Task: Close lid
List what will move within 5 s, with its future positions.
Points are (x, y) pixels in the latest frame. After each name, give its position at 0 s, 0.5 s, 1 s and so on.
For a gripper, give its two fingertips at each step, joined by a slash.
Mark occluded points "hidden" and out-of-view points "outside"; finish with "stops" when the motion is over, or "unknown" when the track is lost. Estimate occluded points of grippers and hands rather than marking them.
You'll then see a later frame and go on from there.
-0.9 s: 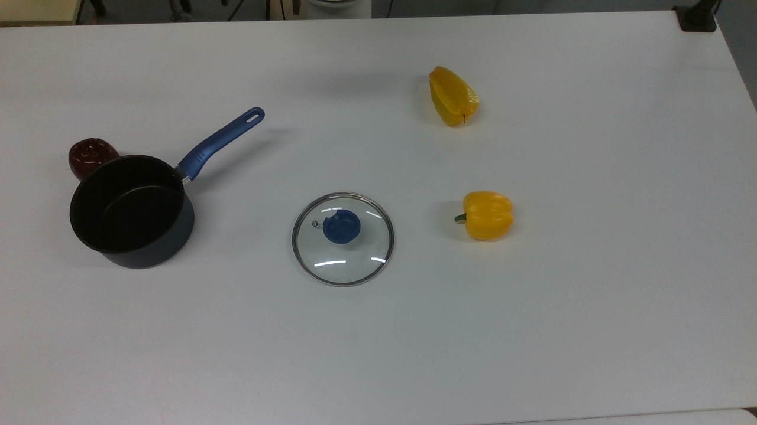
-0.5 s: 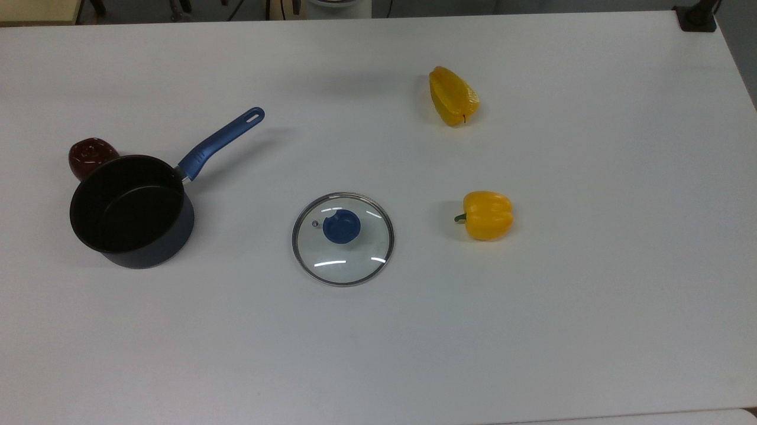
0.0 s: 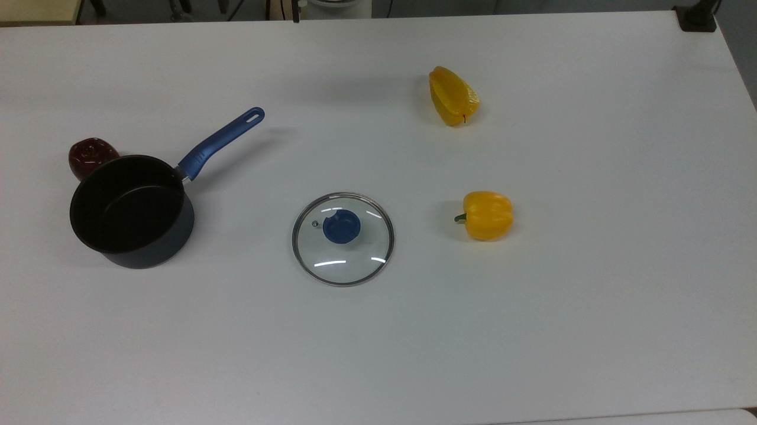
glass lid with blue knob: (343, 237) (343, 237) (343, 237) (343, 237) (343, 237) (343, 237) (341, 236) (318, 214) (251, 187) (165, 181) (127, 190)
black two-finger gripper: (224, 13)/(296, 21) (239, 76)/(309, 83) (266, 144)/(331, 150) (300, 203)/(359, 208) (312, 224)/(369, 229) (317, 229)/(365, 232) (318, 228)/(361, 233) (293, 201)/(337, 209) (223, 169)/(267, 183) (134, 158)/(176, 178) (96, 167)/(133, 184)

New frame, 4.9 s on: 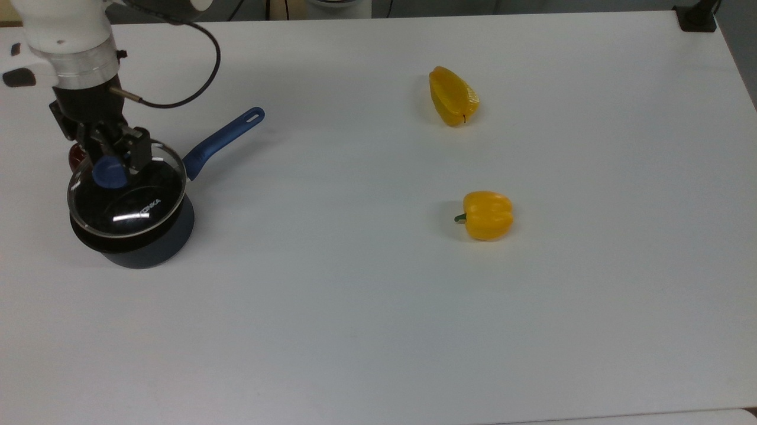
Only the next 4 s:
glass lid with blue knob: (127, 188) (131, 203) (132, 204) (124, 202) stops
black two-finger gripper: (96, 164)/(132, 182) (99, 178)/(135, 196) (100, 179)/(136, 197) (93, 178)/(130, 196) (87, 177)/(132, 196) (107, 167)/(165, 188) (177, 127)/(244, 142) (241, 53)/(313, 63) (254, 8)/(328, 18)

